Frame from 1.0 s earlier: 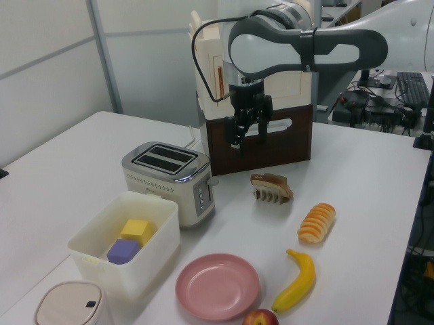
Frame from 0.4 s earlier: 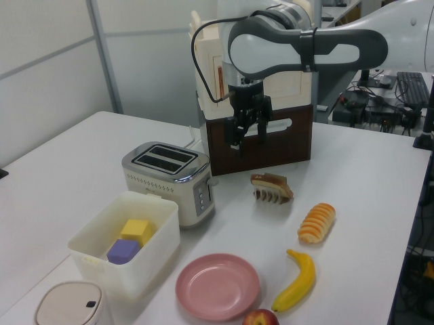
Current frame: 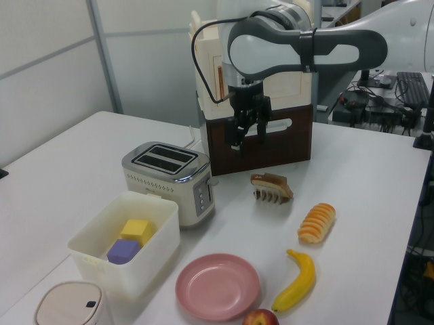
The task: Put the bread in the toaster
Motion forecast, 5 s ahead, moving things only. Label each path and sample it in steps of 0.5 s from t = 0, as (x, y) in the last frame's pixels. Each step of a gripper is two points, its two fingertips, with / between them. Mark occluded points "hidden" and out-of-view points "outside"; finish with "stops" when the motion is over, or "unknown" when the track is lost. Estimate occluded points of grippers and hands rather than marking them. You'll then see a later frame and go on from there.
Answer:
slice of bread: (272, 188) (272, 188) (272, 188) (272, 188) (271, 187) (269, 185) (247, 138) (201, 106) (180, 120) (173, 142) (171, 152)
gripper: (261, 139)/(240, 156) (266, 136)/(248, 155) (266, 151)/(250, 171) (264, 162)/(252, 183) (265, 173)/(259, 183) (262, 170)/(261, 172) (245, 124)/(244, 125) (204, 89)/(202, 89) (179, 108)/(177, 109) (178, 121)/(175, 122) (192, 117)/(169, 122)

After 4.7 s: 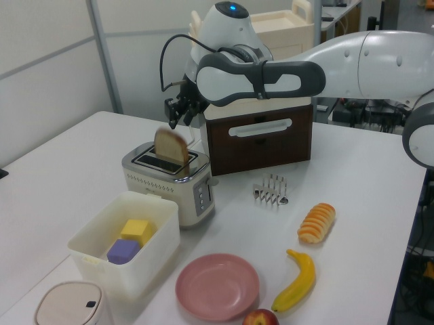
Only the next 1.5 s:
gripper: (185, 123)/(173, 126) (199, 116)/(172, 122) (247, 129)/(221, 142) (270, 139)/(248, 155)

